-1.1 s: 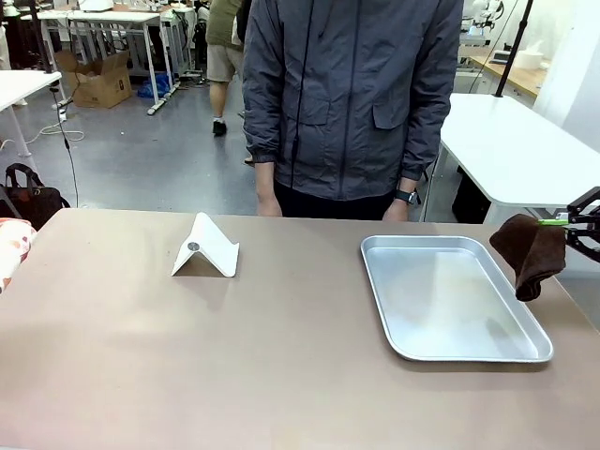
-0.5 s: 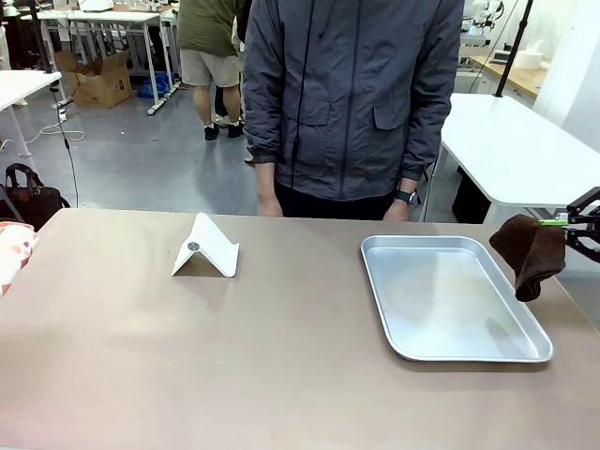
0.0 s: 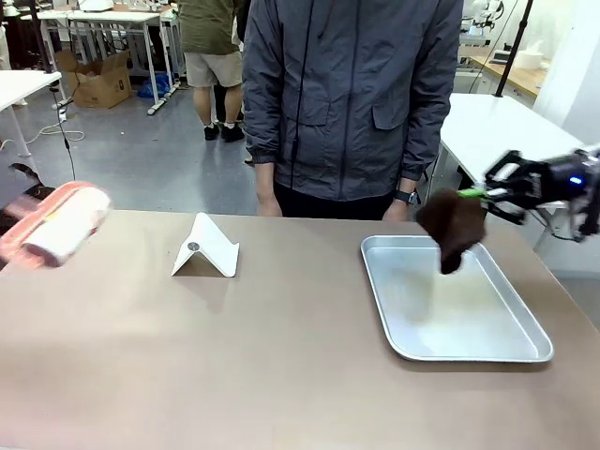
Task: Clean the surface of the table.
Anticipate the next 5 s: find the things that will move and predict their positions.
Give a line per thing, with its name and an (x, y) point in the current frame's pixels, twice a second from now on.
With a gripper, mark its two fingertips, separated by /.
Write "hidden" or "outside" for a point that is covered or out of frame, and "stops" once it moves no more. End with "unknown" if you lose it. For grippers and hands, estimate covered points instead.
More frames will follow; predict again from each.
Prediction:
pink lint roller with black handle: (39, 221) (169, 175) (215, 195) (221, 206) (220, 214) (223, 219) (226, 225) (222, 226) (217, 233) stops
brown towel: (452, 227) (344, 246) (316, 282) (322, 294) stops
robot's left gripper: outside (142, 152)/(136, 160) (202, 176)/(193, 182) (209, 189)/(200, 195) (207, 194)/(199, 199) (209, 202)/(201, 207) (216, 204)/(207, 209) (214, 207)/(205, 210) (210, 213)/(202, 217) (211, 218)/(202, 221) (220, 211)/(190, 221)
robot's right gripper: (461, 202)/(461, 198) (347, 222)/(346, 218) (314, 258)/(312, 254) (325, 273)/(324, 270) (327, 275)/(325, 272) (327, 275)/(325, 272) (327, 275)/(325, 272) (327, 275)/(325, 272) (327, 275)/(325, 272) (327, 275)/(325, 272) (335, 284)/(321, 261)

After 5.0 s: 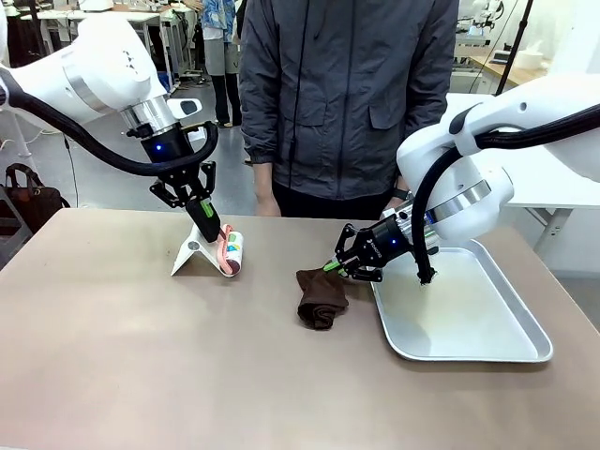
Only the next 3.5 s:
robot's left gripper: (220, 211)/(190, 221) (215, 214)/(188, 222) (217, 204)/(178, 217) (197, 183)/(158, 202) (93, 140)/(89, 189) (30, 148)/(56, 194) (46, 145)/(69, 191) (42, 145)/(65, 191)
robot's right gripper: (335, 284)/(321, 261) (340, 286)/(320, 255) (342, 286)/(319, 252) (362, 269)/(336, 234) (442, 235)/(432, 186) (499, 222)/(513, 168) (490, 223)/(504, 171) (492, 224)/(506, 172)

